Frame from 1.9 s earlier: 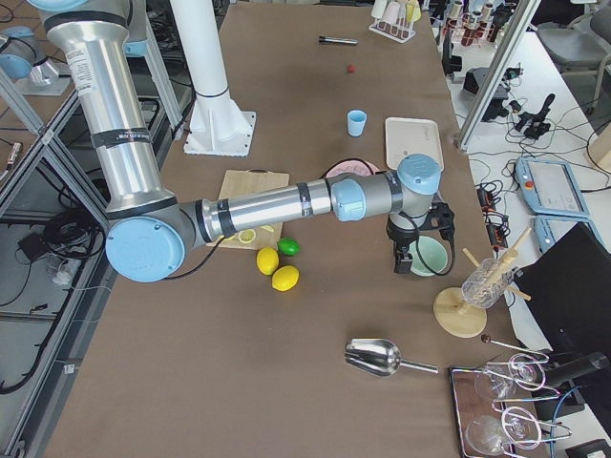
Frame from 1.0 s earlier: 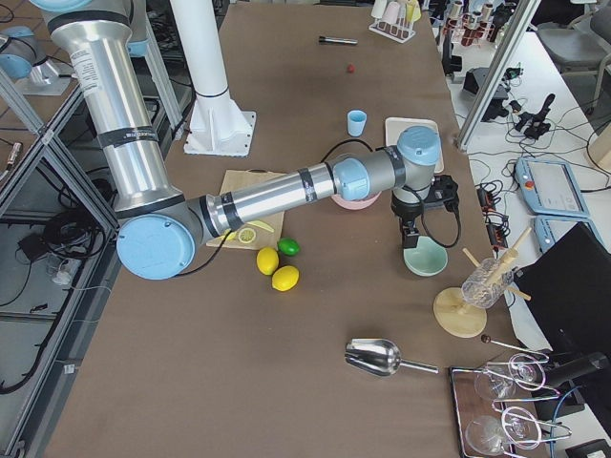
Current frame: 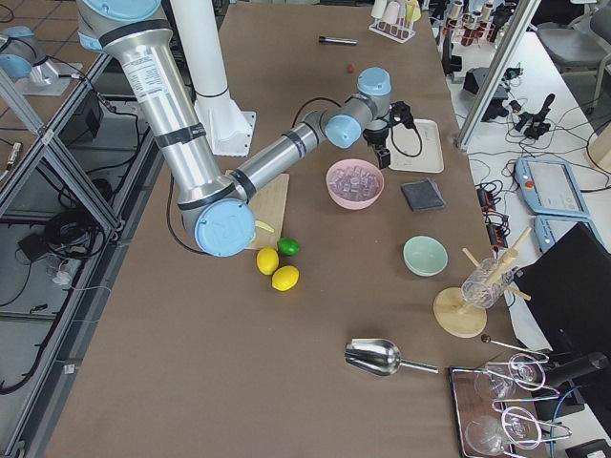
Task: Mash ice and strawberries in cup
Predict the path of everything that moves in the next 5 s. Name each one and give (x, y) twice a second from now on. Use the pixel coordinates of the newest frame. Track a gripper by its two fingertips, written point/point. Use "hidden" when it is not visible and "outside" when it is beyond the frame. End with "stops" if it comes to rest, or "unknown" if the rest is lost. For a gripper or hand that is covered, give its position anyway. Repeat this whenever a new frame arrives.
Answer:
clear ice cube: (361, 183) (361, 183) (361, 183) (361, 183) (361, 183) (361, 183) (360, 183) (359, 180) (364, 157) (368, 133) (365, 108)
robot's right gripper: (373, 147)/(383, 168) (359, 153)/(370, 170) (355, 164)/(364, 177) (357, 173)/(365, 185) (356, 173)/(364, 185) (355, 174)/(363, 184) (355, 176)/(361, 184) (356, 178)/(360, 183) (360, 173)/(363, 178) (370, 134)/(372, 138) (369, 102)/(371, 107)

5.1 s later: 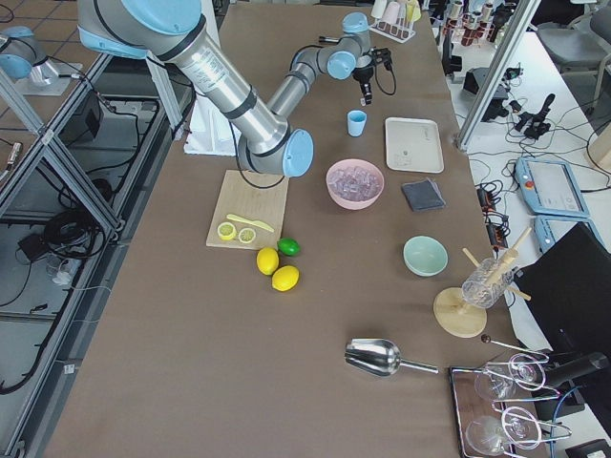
clear ice cube: (364, 102) (362, 107) (359, 112) (357, 117) hidden hidden hidden hidden hidden hidden hidden
robot's right gripper: (367, 99)/(368, 104) (361, 103)/(362, 107) (360, 108)/(361, 112) (360, 109)/(362, 114) (369, 102)/(374, 115) (371, 131)/(373, 148) (358, 165)/(356, 184) (348, 170)/(345, 188) (349, 177)/(347, 191) stops

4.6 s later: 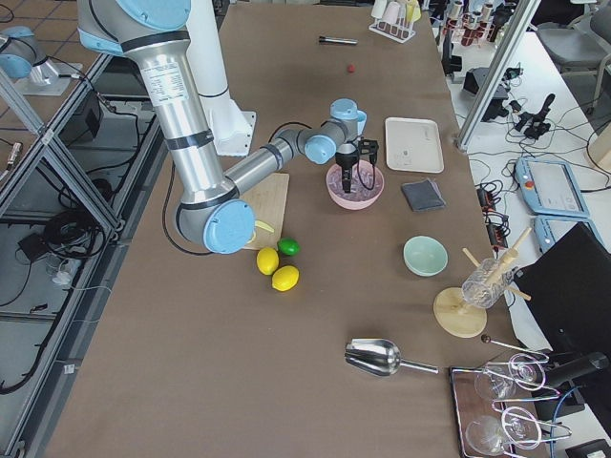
clear ice cube: (347, 192) (347, 191) (347, 191) (348, 180) (351, 167) (358, 137) (366, 104) (362, 107) (359, 113) hidden hidden
robot's right gripper: (348, 178)/(347, 192) (348, 180)/(347, 192) (348, 181)/(347, 190) (348, 182)/(348, 188) (352, 165)/(352, 170) (363, 109)/(363, 114) (367, 96)/(368, 100) (363, 104)/(364, 107) (359, 108)/(360, 112) stops

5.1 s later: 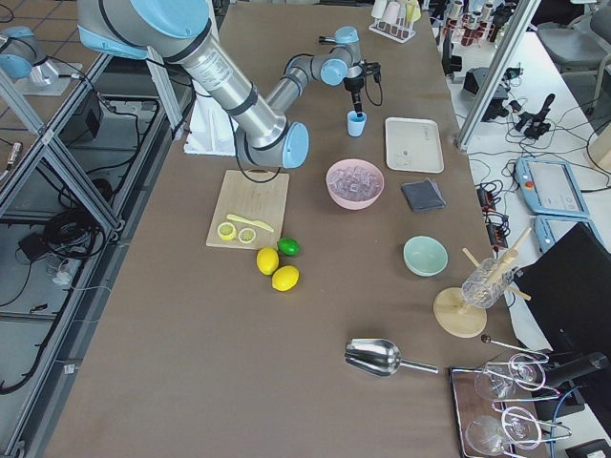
clear ice cube: (358, 191) (358, 191) (358, 191) (358, 191) (358, 191) (358, 191) (358, 191) (360, 182) (363, 167) (366, 153) (366, 137)
robot's right gripper: (359, 108)/(360, 116) (378, 105)/(380, 117) (377, 143)/(384, 156) (361, 165)/(371, 176) (353, 179)/(364, 190) (349, 182)/(361, 192) (349, 184)/(359, 193) (351, 187)/(356, 192) (351, 186)/(356, 190) (359, 163)/(363, 168) (365, 110)/(367, 115)

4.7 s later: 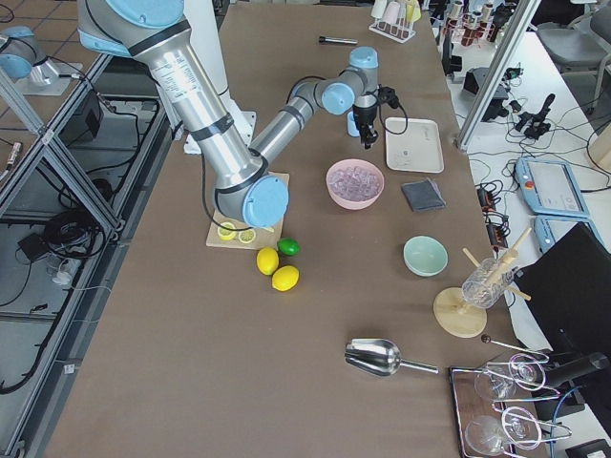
clear ice cube: (368, 147) (366, 130) (364, 113) (361, 107) (358, 110) hidden hidden hidden hidden hidden hidden
robot's left gripper: outside outside outside outside/(359, 1) outside/(360, 2) outside/(360, 2) outside/(360, 2) (362, 7)/(358, 12) (363, 31)/(358, 38) (364, 50)/(358, 58) (358, 59)/(352, 67)
robot's right gripper: (364, 141)/(367, 146) (363, 99)/(365, 104) (361, 97)/(362, 101) (359, 104)/(360, 108) (354, 107)/(356, 111) (356, 109)/(357, 113) (355, 107)/(358, 115) (368, 102)/(372, 113) (391, 137)/(398, 151) (393, 178)/(402, 194) (383, 196)/(394, 214)

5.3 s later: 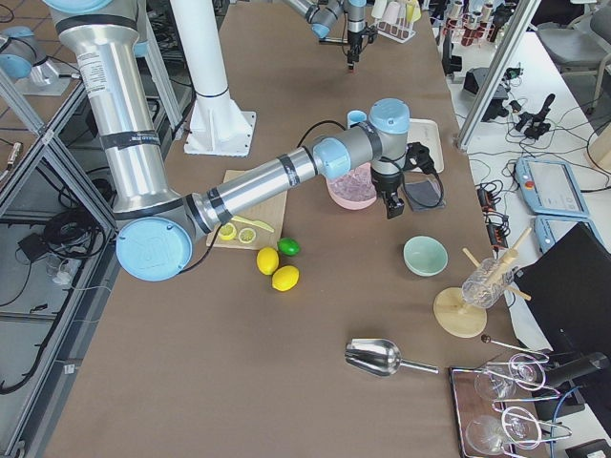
red strawberry: (350, 69) (350, 69) (350, 69) (350, 69) (356, 64) (362, 60) (366, 64) (368, 77) (370, 90) hidden hidden
robot's left gripper: (354, 62)/(349, 70) (352, 66)/(348, 72) (352, 67)/(349, 72) (352, 68)/(350, 72) (352, 69)/(351, 71) (360, 63)/(359, 65) (370, 61)/(370, 62) (371, 83)/(371, 83) (371, 94)/(371, 94) (383, 95)/(383, 103) (381, 103)/(382, 113)

